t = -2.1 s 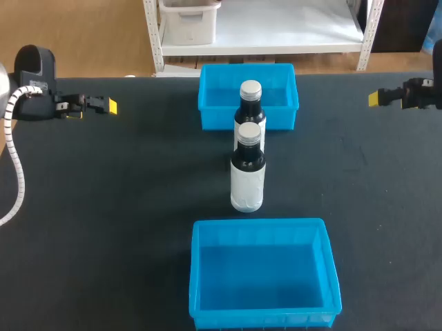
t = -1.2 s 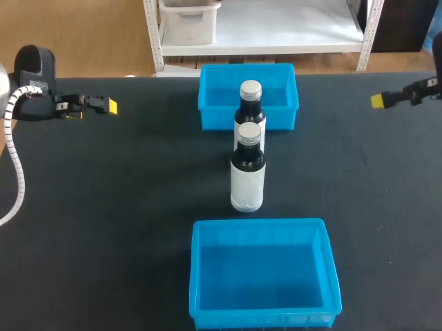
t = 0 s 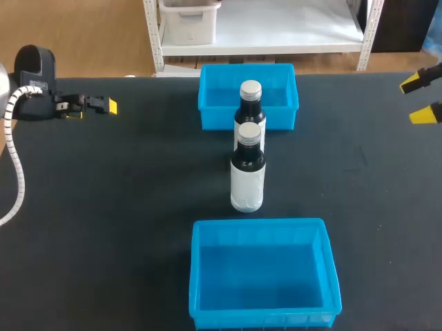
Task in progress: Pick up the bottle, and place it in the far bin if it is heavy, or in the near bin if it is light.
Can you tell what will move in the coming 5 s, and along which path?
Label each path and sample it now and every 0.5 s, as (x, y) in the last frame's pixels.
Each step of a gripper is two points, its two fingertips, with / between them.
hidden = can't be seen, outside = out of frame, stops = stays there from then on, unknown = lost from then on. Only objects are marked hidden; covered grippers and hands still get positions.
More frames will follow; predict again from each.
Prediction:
robot's right gripper: (410, 118)/(402, 90) (414, 116)/(396, 93) (407, 117)/(383, 94) (399, 130)/(375, 103) (393, 140)/(370, 111) (382, 146)/(360, 115) (348, 163)/(333, 129) (315, 164)/(306, 131) (291, 161)/(286, 128) (275, 161)/(271, 129) (259, 161)/(255, 130)

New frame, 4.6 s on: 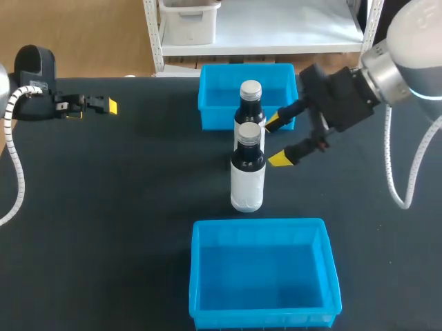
dark bottle with white label: (248, 170) (248, 170) (248, 170) (248, 170) (248, 170) (248, 170) (250, 168) (258, 162) (267, 153) (286, 139) (309, 122)
robot's right gripper: (272, 161)/(268, 130) (256, 161)/(253, 130) (250, 164)/(246, 134) (246, 167)/(242, 136) (244, 168)/(240, 138) (242, 158)/(240, 144) (243, 156)/(240, 142) (252, 150)/(250, 135) (261, 140)/(259, 124) (280, 129)/(277, 113) (305, 107)/(302, 92)

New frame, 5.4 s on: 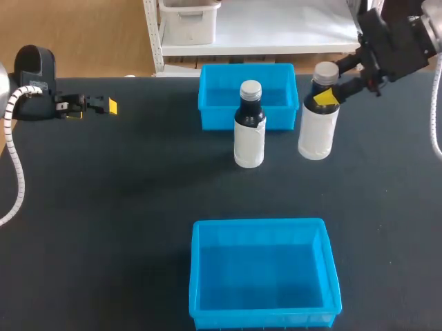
dark bottle with white label: (320, 113) (322, 104) (310, 61) (279, 50) (254, 53) (234, 61) (226, 66) (223, 71) (221, 76) (221, 80) (221, 82)
robot's right gripper: (316, 99)/(314, 85) (318, 90)/(318, 75) (306, 49)/(306, 35) (273, 36)/(274, 23) (245, 36)/(246, 24) (226, 45)/(227, 34) (218, 52)/(219, 41) (215, 59)/(216, 48) (214, 63)/(215, 52) (214, 68)/(215, 57) (214, 71)/(215, 61)

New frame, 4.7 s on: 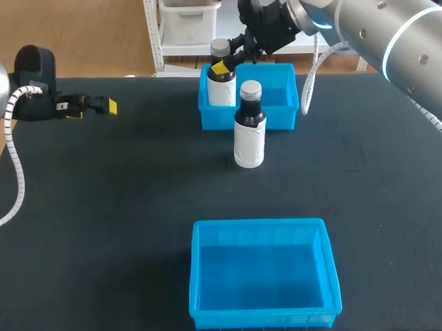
robot's right gripper: (214, 70)/(215, 59) (214, 72)/(215, 61) (214, 74)/(216, 59) (224, 70)/(227, 49) (263, 61)/(264, 41) (306, 58)/(302, 38) (322, 81)/(313, 61) (304, 100)/(299, 77) (287, 106)/(290, 80) (286, 108)/(294, 80) (280, 112)/(287, 84)

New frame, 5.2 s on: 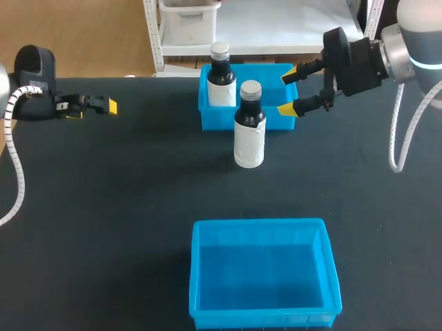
dark bottle with white label: (250, 126) (250, 126) (250, 126) (250, 126) (250, 126) (250, 126) (250, 126) (250, 126) (250, 124) (251, 119) (254, 112)
robot's right gripper: (280, 110)/(284, 82) (271, 112)/(272, 84) (260, 116)/(260, 87) (251, 118)/(250, 91) (247, 120)/(246, 93) (244, 120)/(243, 94) (244, 120)/(243, 95) (244, 113)/(243, 98) (244, 112)/(243, 99) (244, 110)/(244, 98) (249, 98)/(248, 85)

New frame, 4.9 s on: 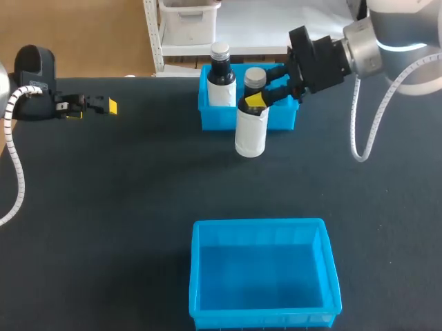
dark bottle with white label: (252, 114) (264, 101) (281, 86) (297, 78) (305, 67) (303, 55) (293, 54) (282, 58) (272, 63) (267, 68) (267, 74)
robot's right gripper: (247, 101)/(247, 88) (260, 88)/(259, 73) (276, 74)/(276, 59) (292, 63)/(292, 49) (303, 54)/(304, 40) (302, 39)/(304, 26) (283, 34)/(285, 21) (268, 39)/(270, 27) (262, 49)/(264, 38) (261, 54)/(263, 43) (261, 60)/(263, 49)

